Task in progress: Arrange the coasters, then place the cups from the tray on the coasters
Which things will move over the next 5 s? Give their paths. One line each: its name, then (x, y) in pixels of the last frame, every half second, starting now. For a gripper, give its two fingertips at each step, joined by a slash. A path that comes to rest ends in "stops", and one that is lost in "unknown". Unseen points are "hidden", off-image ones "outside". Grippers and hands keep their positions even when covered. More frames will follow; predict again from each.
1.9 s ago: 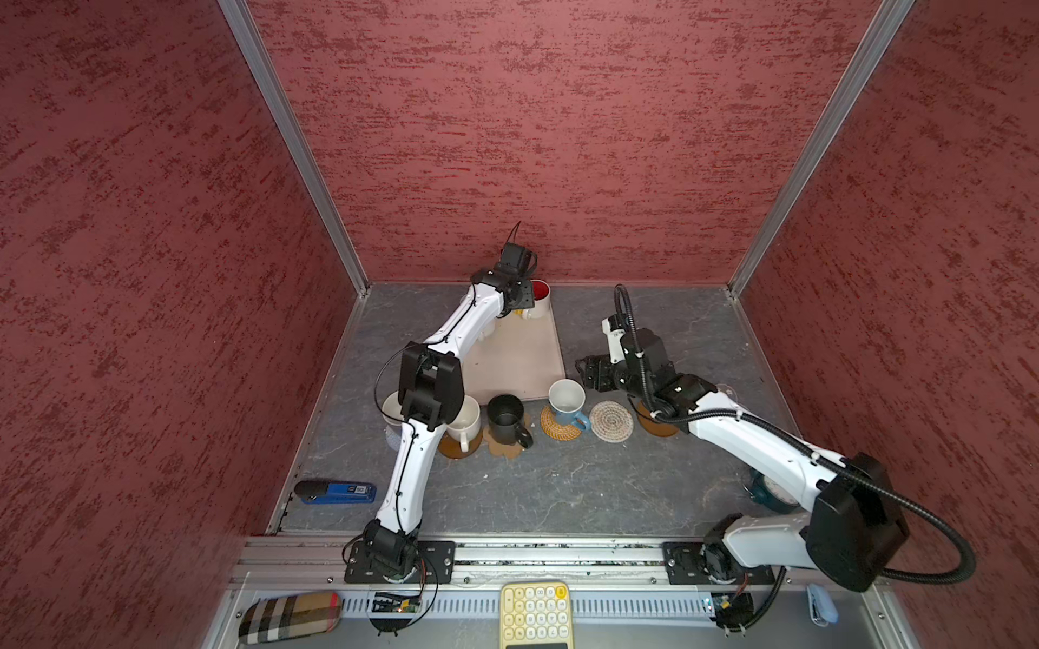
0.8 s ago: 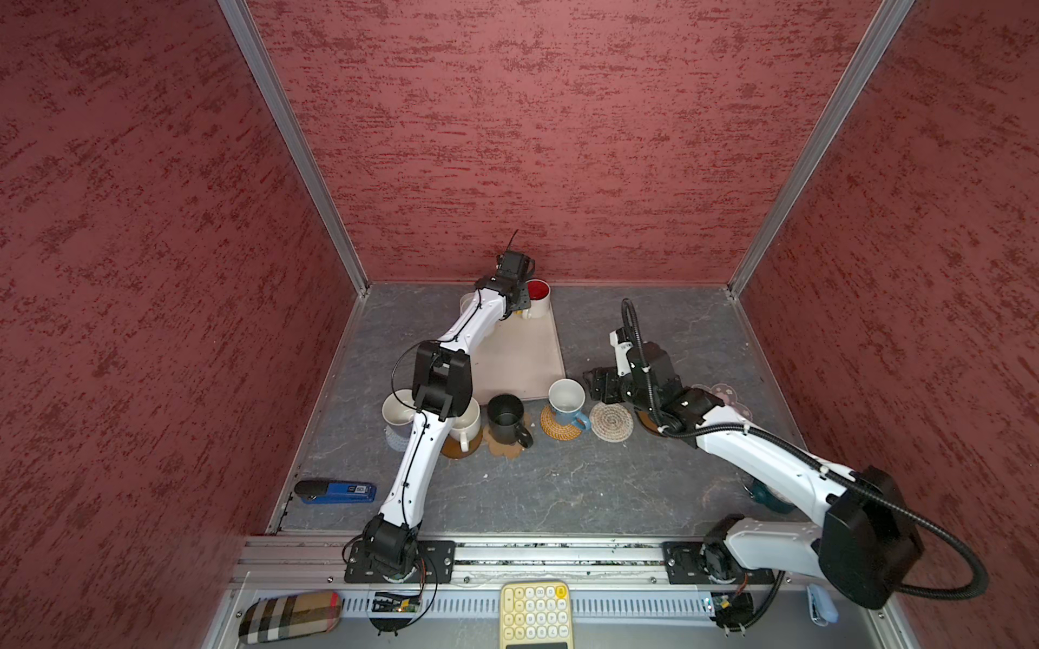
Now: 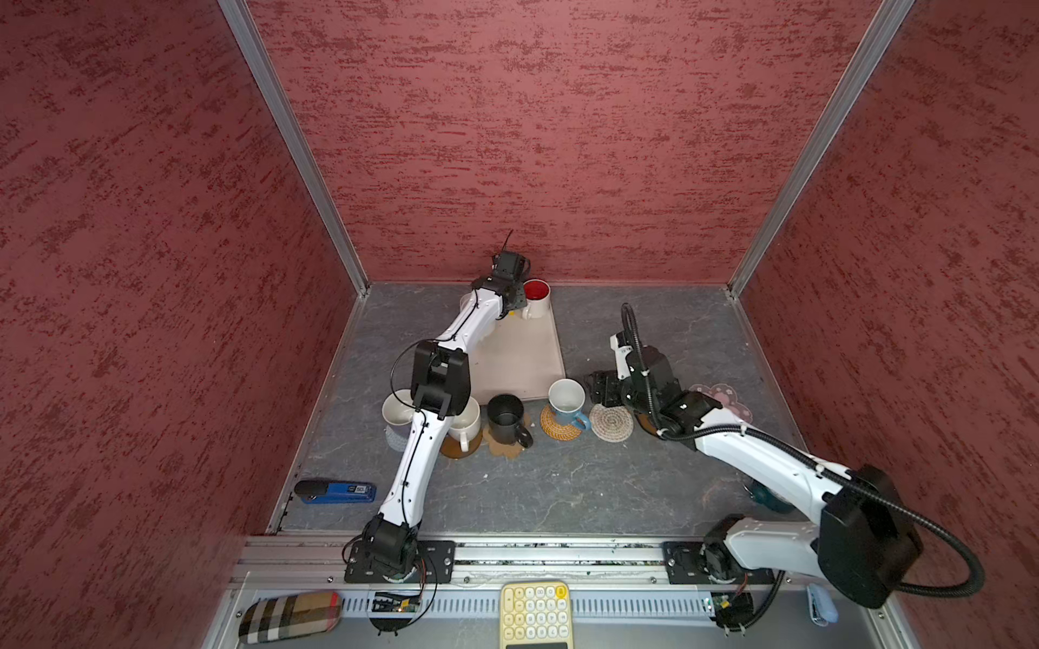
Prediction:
yellow mug: (515, 302) hidden hidden hidden hidden hidden (545, 303) (593, 312) (624, 349) hidden (617, 399)
robot's left gripper: (503, 300)/(513, 298) (505, 305)/(514, 303) (508, 304)/(512, 303) (508, 314)/(513, 314) (510, 329)/(515, 329) (515, 328)/(521, 328) (538, 327)/(544, 328) (582, 333)/(588, 334) (613, 369)/(618, 371) (610, 403)/(616, 405) (607, 420)/(612, 422)
robot's right gripper: (585, 378)/(614, 376) (585, 379)/(613, 377) (584, 380)/(613, 378) (585, 381)/(613, 379) (587, 383)/(615, 381) (581, 372)/(609, 372) (615, 346)/(641, 354) (652, 347)/(676, 361) (661, 353)/(684, 370) stops

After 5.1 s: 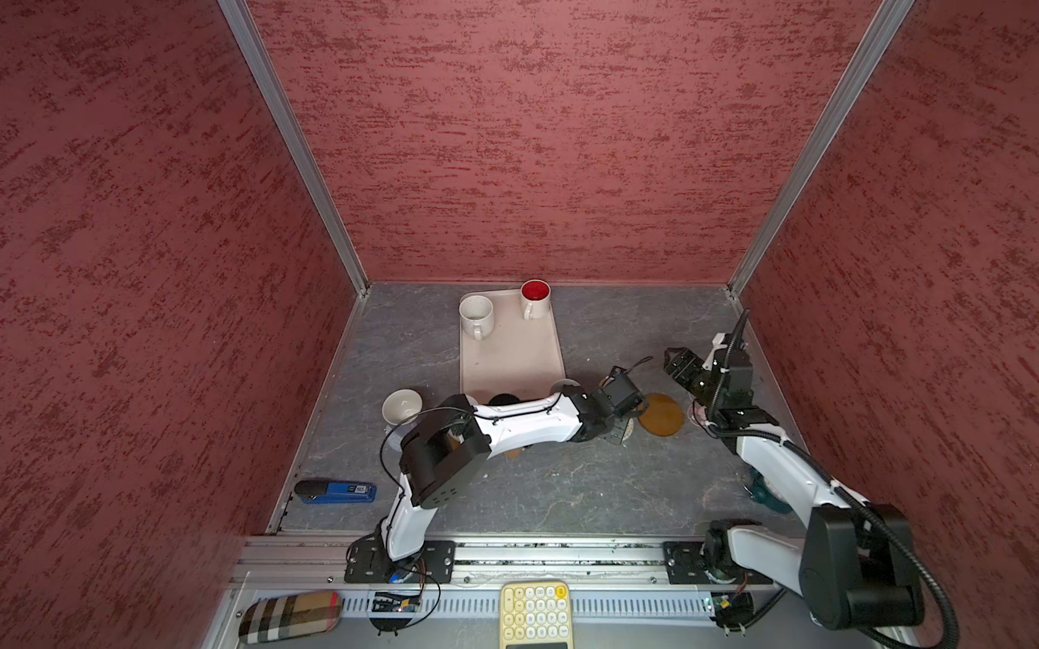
robot's left gripper: (607, 420)/(612, 422) (607, 420)/(613, 423) (608, 424)/(613, 426) (605, 426)/(622, 433) (600, 412)/(641, 429) (585, 383)/(630, 399) (487, 371)/(531, 373) (445, 392)/(487, 384) (449, 396)/(489, 387) stops
robot's right gripper: (668, 350)/(691, 369) (668, 350)/(691, 369) (668, 350)/(691, 368) (668, 349)/(691, 367) (664, 349)/(688, 365) (641, 323)/(666, 337) (578, 294)/(603, 305) (542, 291)/(565, 302) (529, 294)/(551, 306) (530, 298)/(550, 308) (535, 302)/(548, 307)

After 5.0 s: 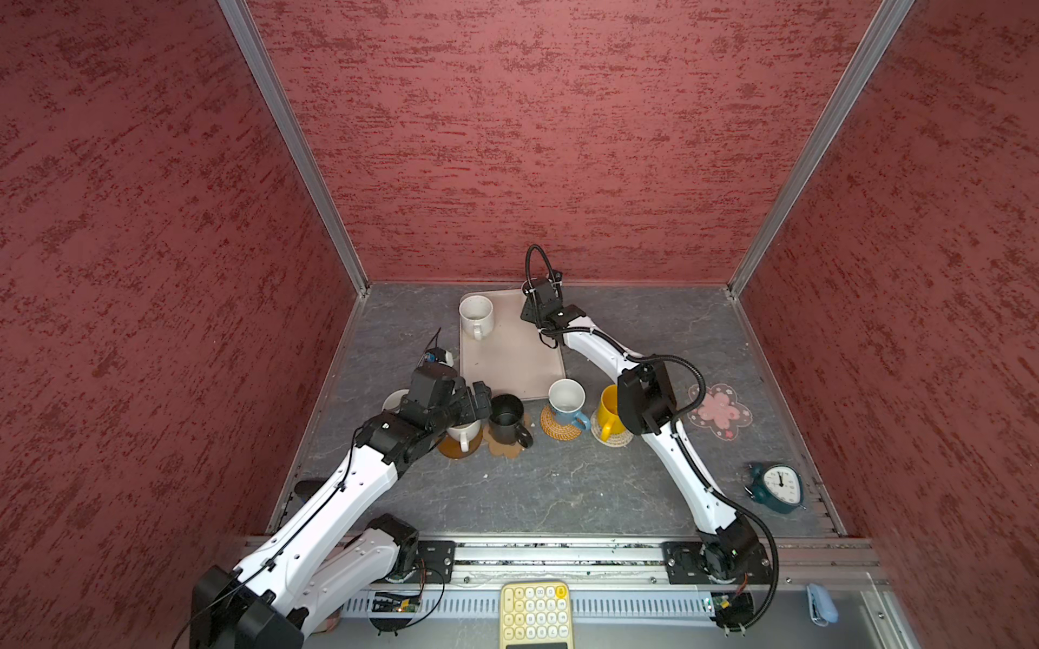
white mug with red interior: hidden hidden hidden (537, 326) (536, 324) (534, 320) (537, 316) (537, 316) (540, 311) (550, 308) (593, 320)
robot's left gripper: (450, 401)/(489, 392) (449, 404)/(488, 394) (449, 403)/(488, 393) (450, 394)/(489, 383) (452, 393)/(492, 383) (450, 392)/(489, 382) (448, 391)/(487, 380) (448, 391)/(487, 380) (444, 380)/(485, 371) (451, 365)/(494, 360) (497, 343)/(538, 343)
robot's right gripper: (536, 302)/(547, 307) (537, 305)/(542, 306) (532, 310)/(537, 310) (539, 334)/(544, 334) (536, 339)/(546, 337) (535, 336)/(543, 334) (542, 333)/(547, 332) (545, 334)/(550, 332) (548, 330)/(553, 329) (558, 325)/(563, 323) (599, 341)/(605, 340)

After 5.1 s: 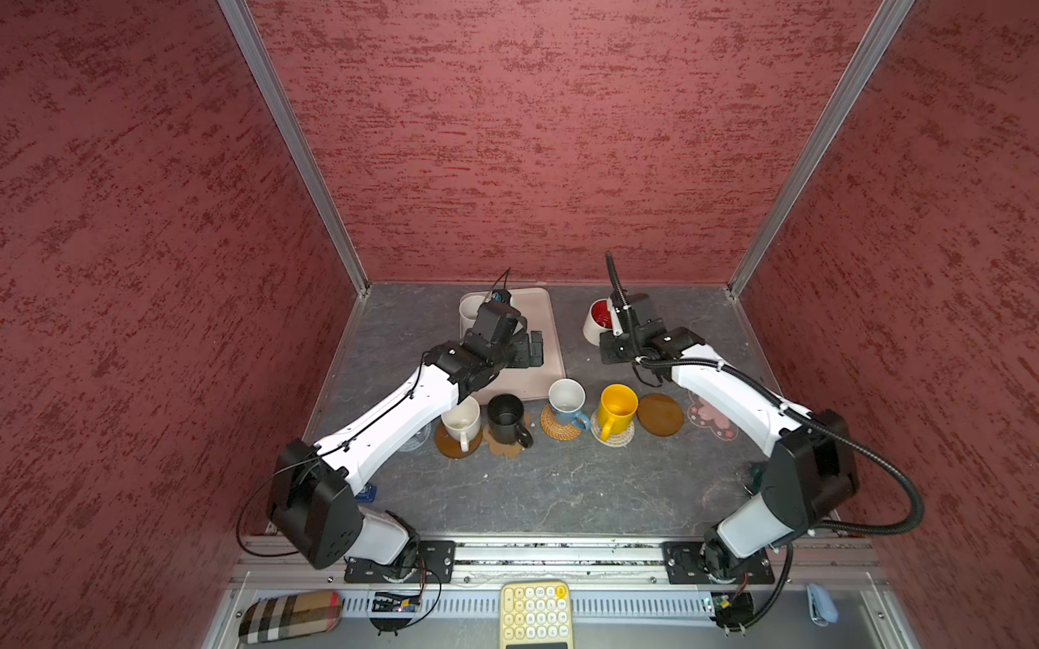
white mug with red interior: (599, 321) (641, 339) (662, 357) (664, 376) (667, 394) (667, 395) (663, 397) stops
robot's left gripper: (501, 342)/(541, 342) (528, 336)/(568, 338) (533, 338)/(573, 341) (530, 343)/(569, 346) (524, 352)/(563, 354) (518, 351)/(557, 353) (507, 358)/(545, 358) (504, 355)/(542, 354) (500, 352)/(538, 350) (492, 350)/(530, 347) (481, 348)/(521, 344)
robot's right gripper: (607, 343)/(612, 343) (644, 362)/(651, 363) (663, 382)/(670, 383) (664, 399)/(671, 400) (667, 418)/(673, 420) (665, 416)/(671, 418) (663, 419)/(669, 421) (660, 421)/(666, 423) (660, 420)/(668, 423) (656, 415)/(671, 420) (656, 402)/(673, 407)

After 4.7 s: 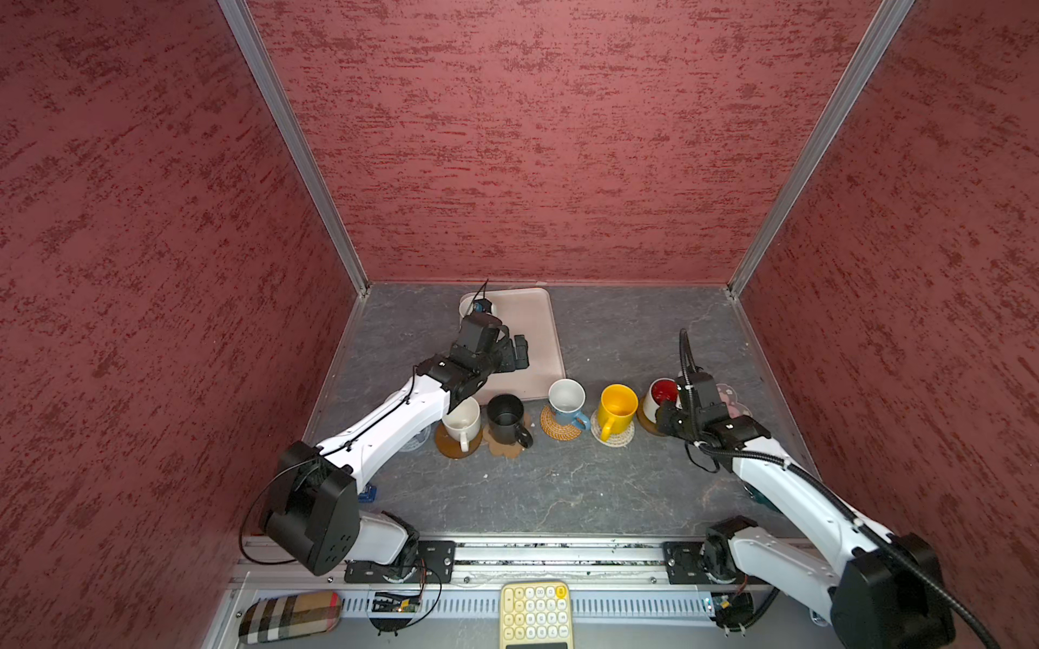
robot's left gripper: (487, 348)/(526, 344) (471, 350)/(511, 345) (446, 355)/(479, 349) (451, 356)/(476, 350) (460, 339)/(482, 333) (467, 332)/(485, 328) (471, 335)/(484, 332) (474, 329)/(481, 328) (476, 330)/(482, 329) (490, 334)/(496, 333) (510, 339)/(516, 338)
robot's right gripper: (657, 413)/(671, 417) (653, 391)/(670, 395) (629, 359)/(644, 364) (615, 344)/(629, 349) stops

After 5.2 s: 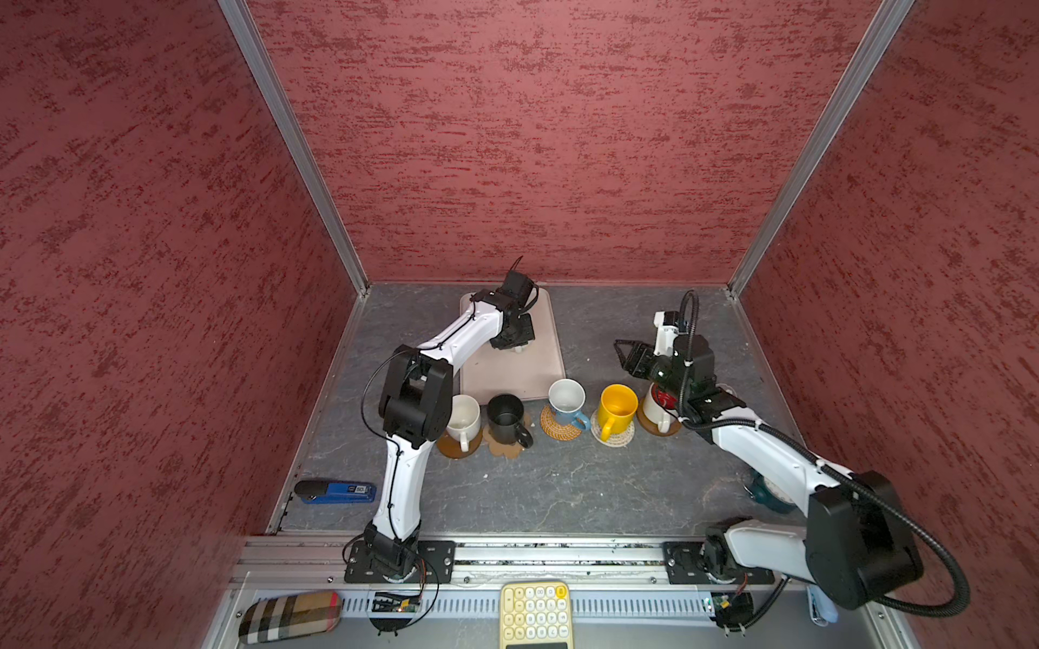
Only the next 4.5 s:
robot's left gripper: (515, 341)/(522, 340) (530, 335)/(536, 334) (536, 338)/(545, 336) (533, 339)/(555, 335) (524, 323)/(557, 320) (487, 332)/(527, 328) (461, 361)/(501, 353) (447, 367)/(487, 356) stops
robot's right gripper: (616, 342)/(632, 347) (616, 341)/(632, 345) (616, 340)/(633, 345) (616, 340)/(633, 345) (611, 341)/(633, 346) (601, 337)/(628, 341) (571, 335)/(599, 339) (539, 331)/(568, 334) (529, 335)/(557, 337) (535, 341)/(555, 341)

